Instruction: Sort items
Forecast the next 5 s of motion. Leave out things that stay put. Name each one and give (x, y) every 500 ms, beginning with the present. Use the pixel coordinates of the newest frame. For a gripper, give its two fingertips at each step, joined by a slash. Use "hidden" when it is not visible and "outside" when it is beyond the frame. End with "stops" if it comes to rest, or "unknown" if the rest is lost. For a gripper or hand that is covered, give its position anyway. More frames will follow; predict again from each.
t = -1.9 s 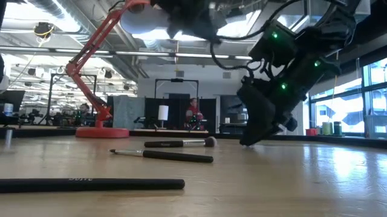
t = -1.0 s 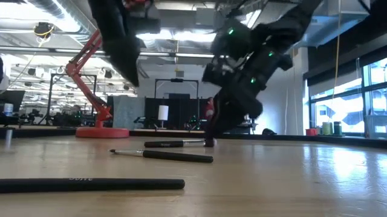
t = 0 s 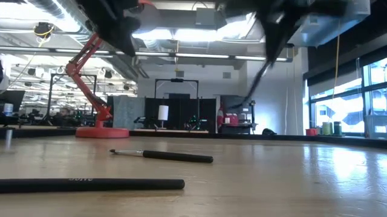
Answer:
round-headed powder brush: (256, 82) (300, 33) hidden hidden hidden hidden hidden hidden hidden hidden hidden
robot's left gripper: (131, 55)/(134, 56) (143, 56)/(145, 56) (160, 46)/(161, 45) (162, 52)/(164, 52) (167, 78)/(169, 78) (167, 83)/(168, 83) (167, 84)/(169, 84) (170, 82)/(171, 82) (171, 80)/(172, 80) (175, 78)/(177, 78) (170, 58)/(172, 59)
robot's right gripper: (269, 65)/(268, 65) outside outside (335, 10)/(334, 10) outside outside outside outside outside outside (251, 19)/(251, 26)

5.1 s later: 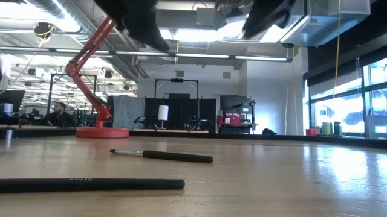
black brush with pointed tip: (162, 156) (162, 156) (162, 156) (161, 156) (204, 107) (250, 54) hidden hidden hidden (354, 147) (341, 189)
robot's left gripper: (166, 51)/(168, 51) (118, 67)/(120, 67) (109, 86)/(111, 86) (109, 86)/(111, 86) (109, 86)/(111, 86) (109, 86)/(110, 86) (113, 82)/(114, 82) (115, 86)/(116, 86) (115, 86)/(116, 86) (123, 85)/(124, 85) (140, 73)/(136, 67)
robot's right gripper: (242, 31)/(244, 37) (157, 97)/(164, 104) (106, 133)/(120, 138) (121, 163)/(130, 162) (145, 161)/(145, 161) (205, 52)/(205, 52) outside outside outside outside (299, 31)/(299, 35)

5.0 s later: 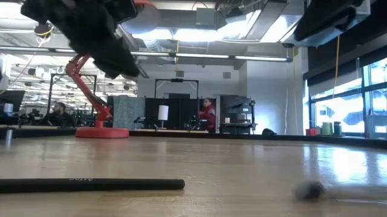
black brush with pointed tip: (340, 192) (376, 215) (366, 214) hidden (368, 194) (364, 187) (363, 184) (362, 178) hidden hidden hidden
robot's left gripper: (137, 74)/(132, 68) (90, 72)/(67, 58) (33, 61)/(4, 45) (35, 38)/(11, 19) (50, 33)/(35, 16) (55, 35)/(41, 19) (55, 36)/(41, 21) (54, 38)/(39, 23) (51, 41)/(36, 25) stops
robot's right gripper: (297, 32)/(298, 37) outside/(365, 113) outside/(343, 158) outside (373, 165)/(329, 152) (362, 180)/(335, 168) outside/(345, 208) (342, 177)/(341, 177) outside outside outside

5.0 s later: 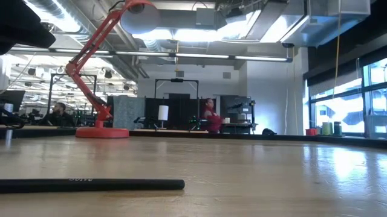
long black makeup brush: (91, 184) (91, 184) (91, 184) (91, 184) (91, 184) (91, 183) (91, 182) (90, 178) (90, 176) (90, 176) (90, 179)
black brush with clear plastic sleeve: hidden hidden hidden hidden hidden hidden hidden (68, 162) (75, 162) (80, 162) (116, 161)
robot's left gripper: (49, 41)/(33, 25) outside outside outside outside outside outside (6, 13)/(6, 13) (33, 72)/(27, 73) (29, 16)/(28, 14) (2, 35)/(1, 34)
robot's right gripper: outside outside outside outside/(256, 23) outside/(256, 23) outside/(263, 22) outside/(262, 20) outside (92, 43)/(110, 61) (25, 138)/(53, 137) (61, 194)/(75, 186)

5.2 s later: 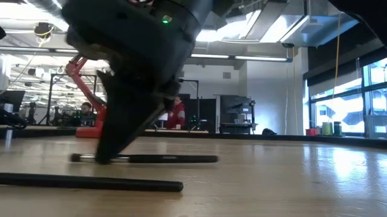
black brush with clear plastic sleeve: (144, 159) (203, 137) hidden hidden hidden hidden (353, 181) (349, 178) (350, 179) (349, 178) hidden
robot's left gripper: (1, 35)/(0, 34) outside outside outside outside outside (6, 28)/(5, 27) outside outside stops
robot's right gripper: (109, 206)/(110, 205) (157, 147)/(157, 147) outside outside outside outside outside/(326, 13) (324, 144)/(293, 141) (343, 207)/(305, 191) (324, 191)/(323, 190) outside

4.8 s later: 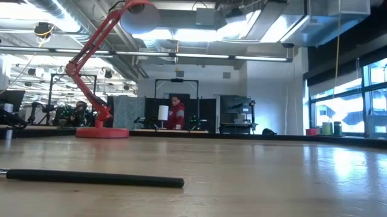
long black makeup brush: (90, 178) (90, 178) (90, 178) (90, 178) (90, 178) (90, 178) (90, 178) (90, 178) (90, 179) (88, 179) (105, 170)
robot's left gripper: outside outside outside outside outside outside (10, 40)/(9, 39) outside outside outside outside
robot's right gripper: outside outside outside outside outside outside outside (117, 24)/(124, 40) outside outside outside

